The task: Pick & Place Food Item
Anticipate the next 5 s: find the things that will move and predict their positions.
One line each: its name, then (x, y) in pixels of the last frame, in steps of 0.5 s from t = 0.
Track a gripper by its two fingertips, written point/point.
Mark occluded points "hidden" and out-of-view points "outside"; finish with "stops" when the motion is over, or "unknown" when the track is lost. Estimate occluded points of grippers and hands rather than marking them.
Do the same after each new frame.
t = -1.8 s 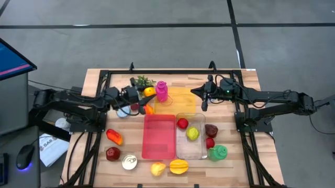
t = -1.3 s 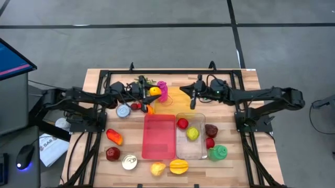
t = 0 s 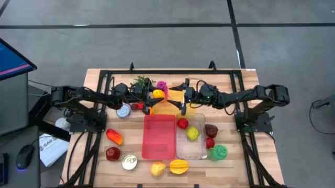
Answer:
yellow mango: (158, 95) (162, 94) (165, 94) (168, 94) (168, 95) (168, 95) (168, 95) (168, 96) (168, 96) (177, 105) (185, 114)
robot's left gripper: (164, 91)/(164, 98) (167, 90)/(167, 97) (174, 92)/(174, 99) (173, 90)/(173, 98) (174, 91)/(173, 98) (174, 91)/(173, 98) (174, 91)/(173, 99) (174, 90)/(173, 100) (171, 82)/(171, 97) (158, 79)/(159, 94) (152, 77)/(153, 92)
robot's right gripper: (167, 100)/(169, 89) (167, 104)/(168, 93) (167, 104)/(168, 93) (168, 103)/(168, 93) (168, 101)/(168, 95) (168, 101)/(168, 95) (168, 101)/(168, 95) (168, 101)/(168, 95) (168, 101)/(169, 95) (178, 102)/(179, 97) (189, 118)/(190, 114)

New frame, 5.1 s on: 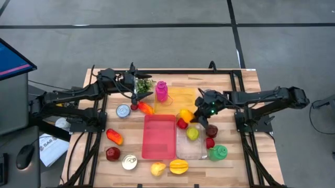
yellow mango: (187, 116) (187, 124) (193, 121) stops
robot's left gripper: (152, 77)/(153, 92) (153, 77)/(154, 92) (153, 77)/(154, 92) (153, 77)/(154, 92) (153, 77)/(154, 92) (153, 81)/(153, 95) (136, 92)/(141, 103) (129, 99)/(134, 110) (130, 99)/(134, 109) stops
robot's right gripper: (190, 122)/(191, 118) (193, 128)/(194, 122) (192, 124)/(192, 116) (185, 108)/(184, 99) (182, 96)/(181, 87) (182, 101)/(181, 91) stops

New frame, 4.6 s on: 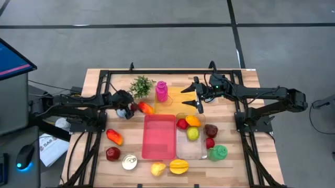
small dark red plum: (134, 107) (134, 107) (134, 107) (134, 107) (138, 106) (143, 104) (148, 99) stops
robot's left gripper: (132, 100)/(136, 110) (131, 101)/(136, 110) (133, 104)/(135, 109) (133, 105)/(135, 109) (137, 104)/(139, 108) (143, 103)/(144, 107) (147, 97)/(148, 101) stops
robot's right gripper: (182, 102)/(181, 93) (182, 102)/(181, 93) (182, 102)/(181, 93) (182, 103)/(181, 93) (182, 102)/(181, 92) (182, 102)/(181, 92) (180, 98)/(180, 87) (170, 100)/(171, 89) (158, 102)/(160, 91) (149, 103)/(150, 92) (148, 103)/(149, 93)

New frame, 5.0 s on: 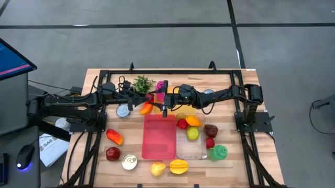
small dark red plum: (150, 98) (151, 99) (161, 96) (183, 99) (192, 119) (190, 127) (181, 134) (181, 136) (181, 141) stops
robot's left gripper: (149, 96)/(149, 98) (149, 95)/(149, 99) (147, 89)/(148, 94) (145, 84)/(147, 90) stops
robot's right gripper: (148, 103)/(149, 93) (149, 102)/(149, 95) (160, 99)/(160, 92) (182, 103)/(182, 96) (191, 122)/(191, 117) (190, 131)/(189, 123) (191, 128)/(190, 119) (192, 108)/(192, 101) (191, 97)/(191, 95) (190, 94)/(190, 93) (190, 94)/(190, 93)

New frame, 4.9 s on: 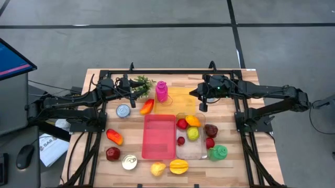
robot's left gripper: (145, 84)/(147, 89) (145, 84)/(147, 89) (145, 84)/(147, 89) (145, 84)/(147, 89) (145, 84)/(147, 89) (145, 84)/(147, 89) (146, 93)/(147, 98) (131, 109)/(135, 113) (128, 113)/(131, 116) (129, 114)/(130, 115) (130, 115)/(131, 115)
robot's right gripper: (190, 94)/(190, 93) (190, 94)/(190, 93) (189, 91)/(189, 90) (183, 94)/(183, 93) (181, 94)/(181, 94) (182, 94)/(182, 94) stops

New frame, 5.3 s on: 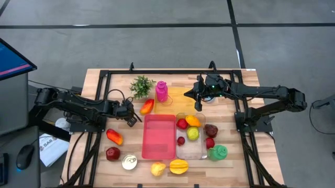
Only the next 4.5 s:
robot's left gripper: (130, 115)/(131, 115) (130, 117)/(130, 117) (132, 120)/(132, 120) (132, 124)/(132, 124) (131, 122)/(131, 122) (132, 121)/(132, 122) (132, 117)/(135, 122) (132, 115)/(138, 124) (133, 113)/(140, 121) (133, 113)/(140, 121)

